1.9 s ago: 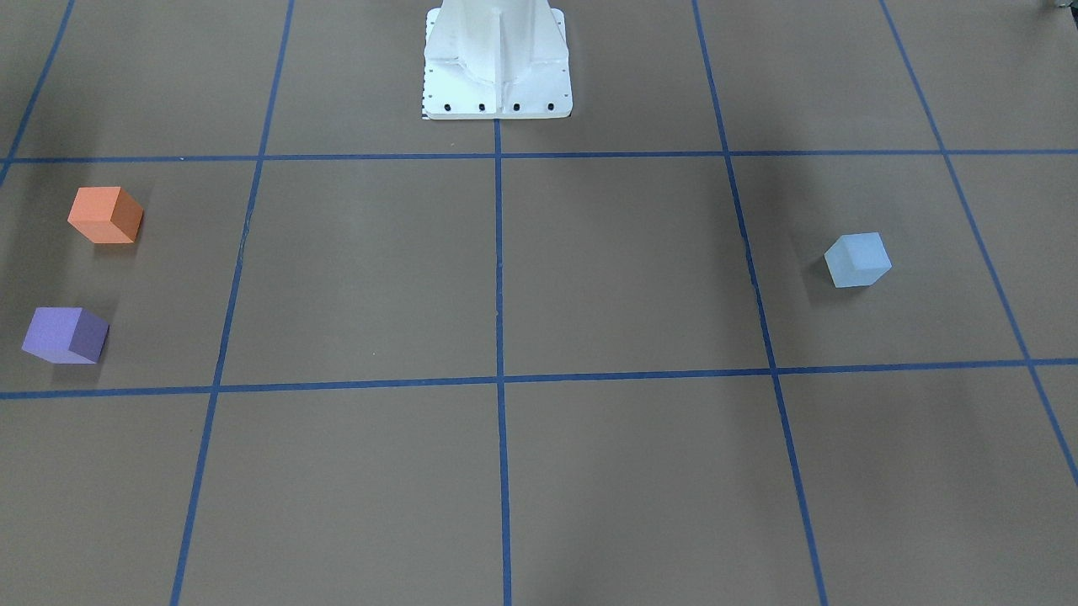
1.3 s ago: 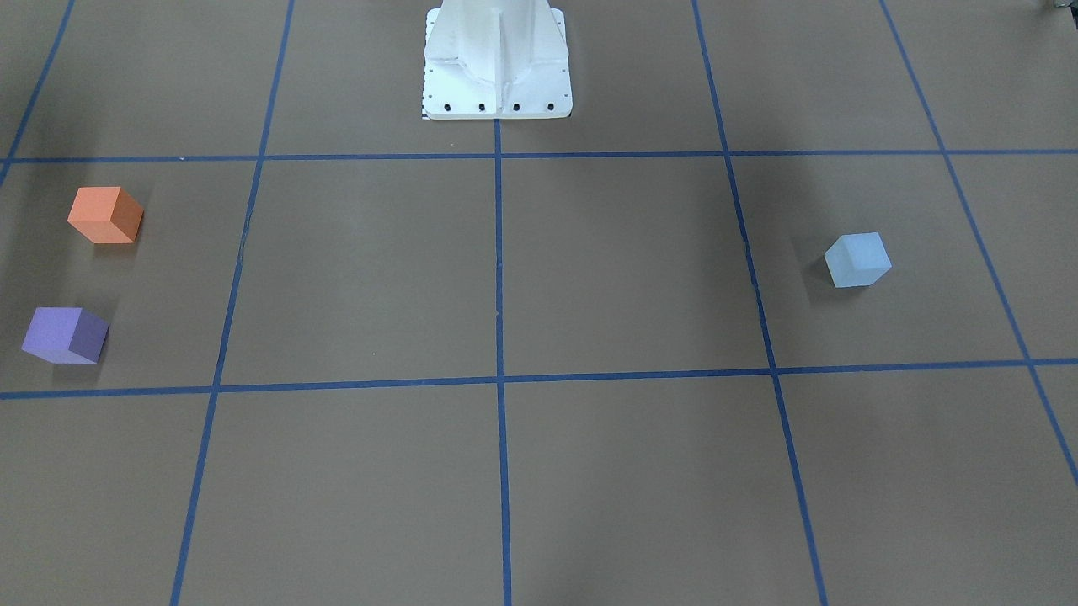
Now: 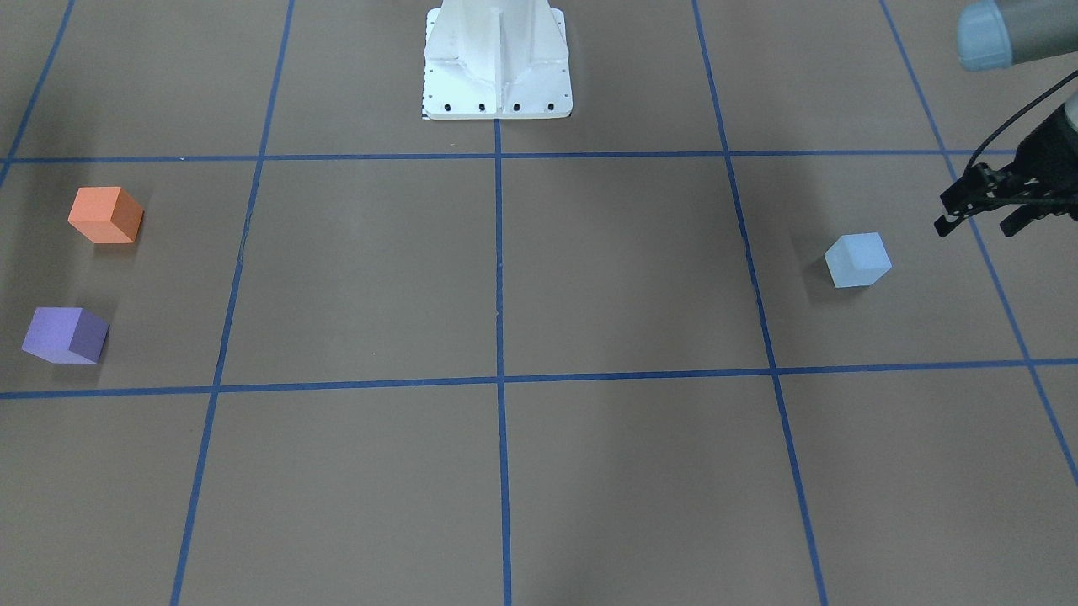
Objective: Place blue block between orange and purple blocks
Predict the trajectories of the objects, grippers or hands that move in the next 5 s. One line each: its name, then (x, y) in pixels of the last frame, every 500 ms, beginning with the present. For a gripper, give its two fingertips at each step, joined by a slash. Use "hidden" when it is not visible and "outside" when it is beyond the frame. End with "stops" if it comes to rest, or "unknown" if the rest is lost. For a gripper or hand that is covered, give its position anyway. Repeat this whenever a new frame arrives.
light blue block: (857, 259) (857, 259) (857, 259) (857, 259) (857, 259) (787, 257) (700, 254) (614, 251) (566, 266) (528, 286) (496, 303)
robot's left gripper: (963, 239)/(903, 242) (918, 255)/(860, 258) (909, 262)/(853, 263) (893, 260)/(838, 260) (881, 261)/(836, 260) (862, 246)/(828, 245) (803, 243)/(764, 243) (650, 239)/(611, 240) (543, 263)/(505, 266) (514, 297)/(479, 298) (513, 299)/(479, 299)

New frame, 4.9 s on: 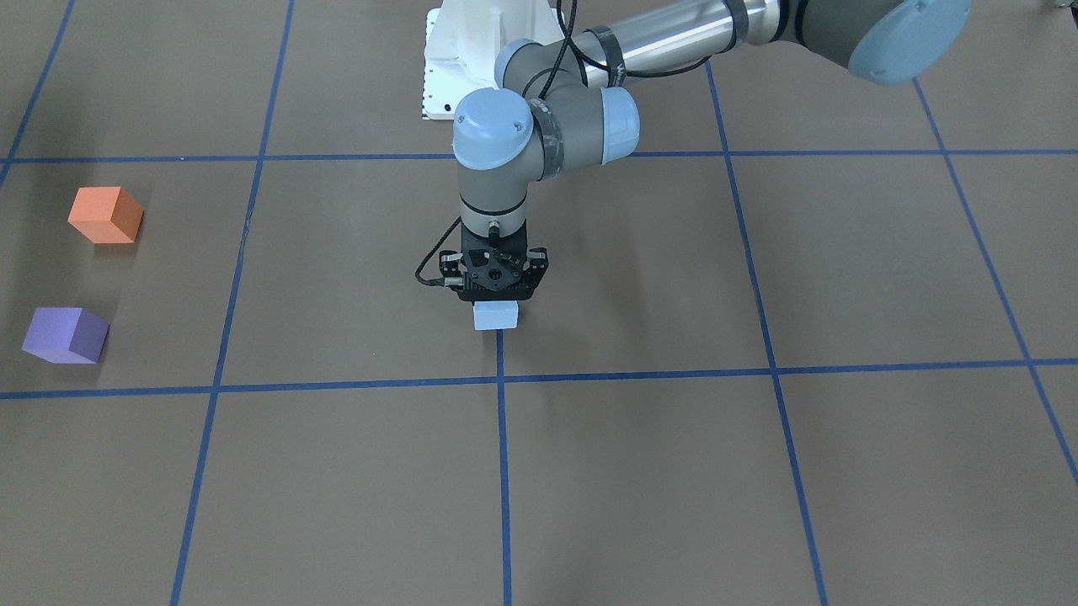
robot's left gripper: (513, 299)/(479, 299) (517, 299)/(482, 300) (529, 299)/(474, 301) (553, 290)/(487, 291) (649, 271)/(580, 268) (791, 264)/(718, 257) (922, 262)/(843, 252) (1033, 249)/(951, 236) (1053, 248)/(972, 235) stops
robot's right gripper: outside outside outside outside outside (219, 198)/(120, 204) (433, 249)/(349, 254) (527, 303)/(453, 307) (541, 309)/(475, 314) stops

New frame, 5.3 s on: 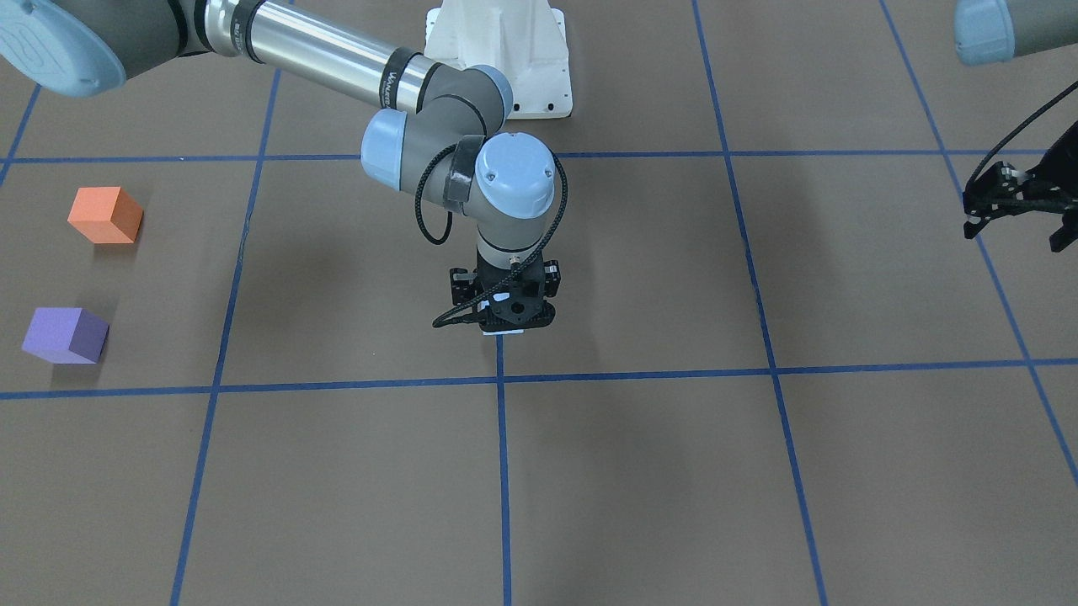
light blue block: (502, 306) (455, 280) (409, 253) (287, 243) (179, 247) (103, 258) (52, 266) (63, 268) (74, 269) (82, 269) (88, 268)
robot's right gripper: (533, 311)/(477, 315) (525, 312)/(488, 316) (475, 267)/(433, 269) (315, 242)/(269, 244) (188, 247)/(145, 252) (95, 264)/(54, 271) (64, 267)/(23, 273) (78, 273)/(39, 279) (98, 270)/(60, 276) (105, 271)/(68, 276) (109, 271)/(69, 276)

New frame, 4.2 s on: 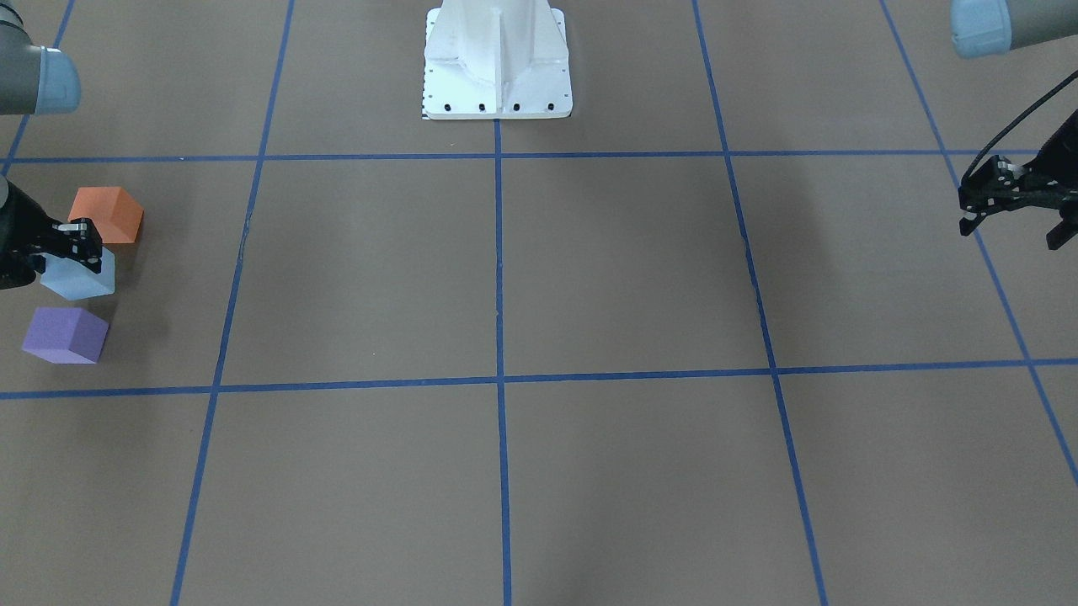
robot's left gripper: (1048, 246)/(965, 232) (1048, 246)/(965, 232) (1048, 247)/(965, 233) (1048, 247)/(965, 233) (1060, 245)/(977, 230) outside/(1053, 213) outside outside outside stops
robot's right gripper: (102, 270)/(64, 276) (107, 271)/(69, 276) (111, 270)/(67, 276) (115, 263)/(48, 273) (5, 257)/outside outside outside outside outside outside outside

